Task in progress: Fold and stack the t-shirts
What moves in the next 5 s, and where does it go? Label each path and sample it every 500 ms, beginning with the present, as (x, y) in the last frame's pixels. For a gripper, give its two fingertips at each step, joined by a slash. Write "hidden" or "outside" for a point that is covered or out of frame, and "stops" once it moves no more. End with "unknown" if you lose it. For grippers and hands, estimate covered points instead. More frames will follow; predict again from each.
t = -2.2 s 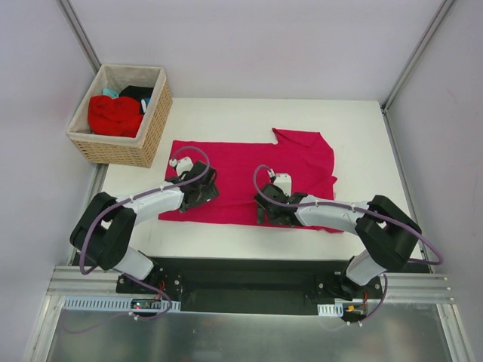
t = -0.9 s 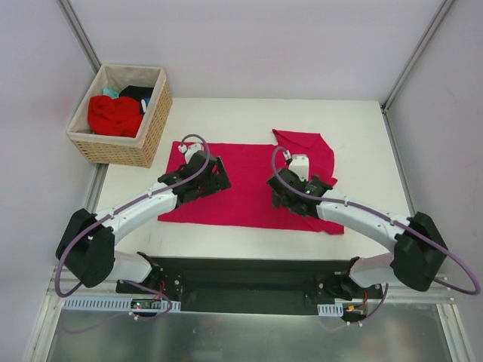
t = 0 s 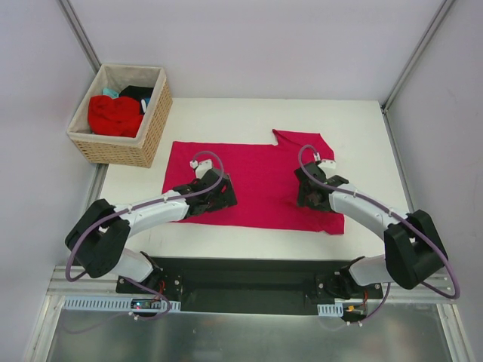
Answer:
robot's left gripper: (210, 206)/(234, 200) (210, 207)/(234, 201) (210, 204)/(234, 197) (211, 203)/(233, 195) (211, 203)/(233, 195) (211, 204)/(233, 195) (210, 204)/(233, 195) (211, 204)/(233, 195) (208, 206)/(231, 198) (196, 187)/(221, 179) (179, 167)/(203, 157)
robot's right gripper: (307, 203)/(330, 207) (312, 211)/(336, 215) (313, 216)/(337, 219) (315, 213)/(340, 216) (314, 212)/(338, 215) (312, 213)/(336, 215) (304, 200)/(327, 202) (296, 188)/(319, 190) (286, 175)/(309, 176) (293, 183)/(318, 184) (303, 137)/(326, 143)

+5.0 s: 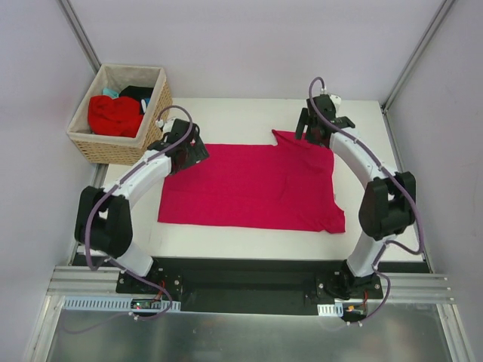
magenta t-shirt: (254, 185) (254, 185) (254, 185) (254, 185) (254, 185) (255, 185) (257, 189) (263, 198) (262, 209) (256, 214) (256, 215)
robot's left gripper: (180, 167)/(203, 157) (174, 153)/(194, 140) (186, 151)/(205, 138) (189, 163)/(210, 150) (184, 182)/(206, 170) (185, 203)/(206, 191) (187, 207)/(208, 194) (200, 222)/(222, 211) (183, 242)/(205, 228) (173, 241)/(197, 228) (177, 209)/(202, 196)
robot's right gripper: (303, 137)/(326, 143) (310, 138)/(327, 144) (300, 144)/(318, 150) (288, 168)/(308, 172) (293, 195)/(314, 200) (294, 206)/(314, 210) (297, 210)/(317, 215) (301, 218)/(322, 224) (303, 227)/(325, 233) (303, 223)/(325, 228) (291, 177)/(312, 181)

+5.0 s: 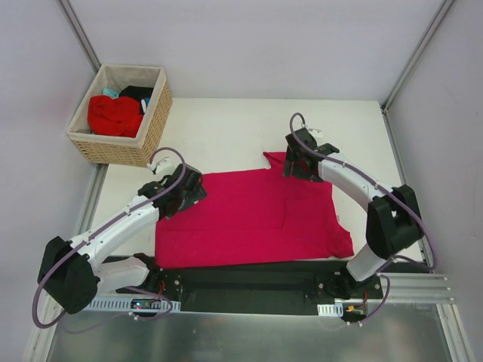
robot's left gripper: (175, 207)/(199, 194) (170, 201)/(190, 186) (158, 176)/(174, 157) (156, 176)/(169, 161) (157, 197)/(169, 184) (152, 191)/(164, 179) (164, 190)/(174, 177) (152, 198)/(162, 179) (143, 184)/(152, 166) (154, 180)/(162, 166) (161, 180)/(167, 170)
robot's right gripper: (291, 174)/(313, 178) (296, 162)/(315, 165) (292, 157)/(310, 159) (291, 157)/(309, 159) (289, 159)/(306, 162) (286, 160)/(304, 162) (281, 165)/(298, 167) (264, 171)/(281, 171) (262, 176)/(279, 176) stops

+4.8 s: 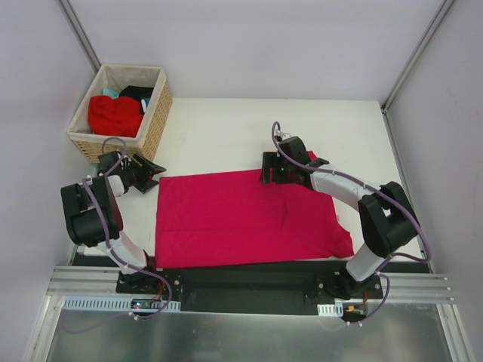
robot's left gripper: (159, 180)/(165, 168) (163, 179)/(165, 174) stops
robot's right gripper: (260, 179)/(277, 178) (261, 180)/(278, 179) (261, 179)/(278, 179) (272, 173)/(290, 174) (288, 164)/(306, 168) (294, 159)/(310, 163) (299, 163)/(308, 165) (300, 164)/(307, 166) (301, 163)/(305, 164) stops

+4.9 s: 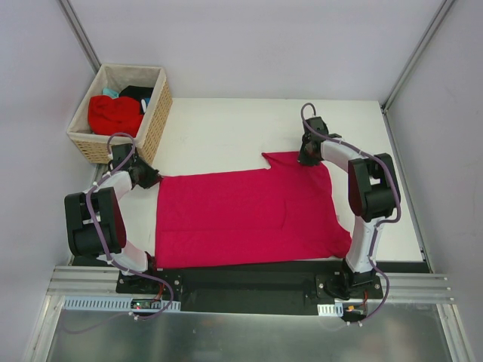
magenta t-shirt: (256, 215) (254, 213) (253, 213) (253, 221) (253, 225) stops
robot's left gripper: (162, 176)/(162, 176) (162, 171)/(163, 171) (159, 165)/(159, 165) (159, 183)/(159, 183) (154, 189)/(154, 189) (153, 198)/(153, 198) (152, 199)/(152, 199) (151, 201)/(152, 201) (152, 206)/(152, 206) (147, 212)/(156, 202) (144, 213)/(158, 195)
robot's right gripper: (303, 163)/(303, 163) (315, 144)/(315, 144) (335, 154)/(335, 154) (351, 177)/(351, 177) (353, 189)/(353, 189) (348, 204)/(348, 204) (349, 208)/(349, 208) (343, 221)/(343, 221) (342, 222)/(342, 222) (341, 230)/(341, 230) (342, 232)/(342, 232)

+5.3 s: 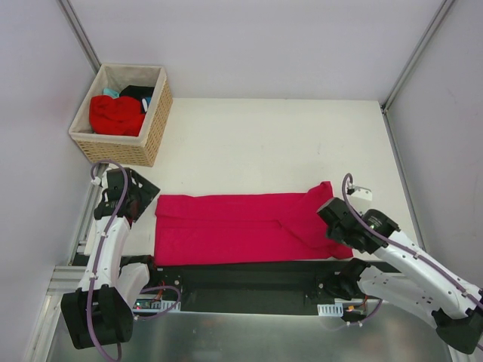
robot's left gripper: (143, 208)/(156, 190) (147, 203)/(161, 186) (173, 183)/(186, 170) (180, 194)/(192, 181) (179, 196)/(191, 183) (178, 196)/(190, 183) (176, 197)/(189, 184) (175, 198)/(187, 185) (174, 197)/(186, 185) (173, 193)/(186, 181) (175, 193)/(187, 181)
robot's right gripper: (333, 231)/(350, 236) (309, 196)/(337, 200) (302, 181)/(326, 184) (306, 171)/(329, 176) (320, 184)/(343, 191) (330, 185)/(338, 188) (340, 197)/(340, 197) (345, 208)/(345, 208) (341, 213)/(349, 217) (323, 169)/(346, 178) (315, 198)/(338, 204)

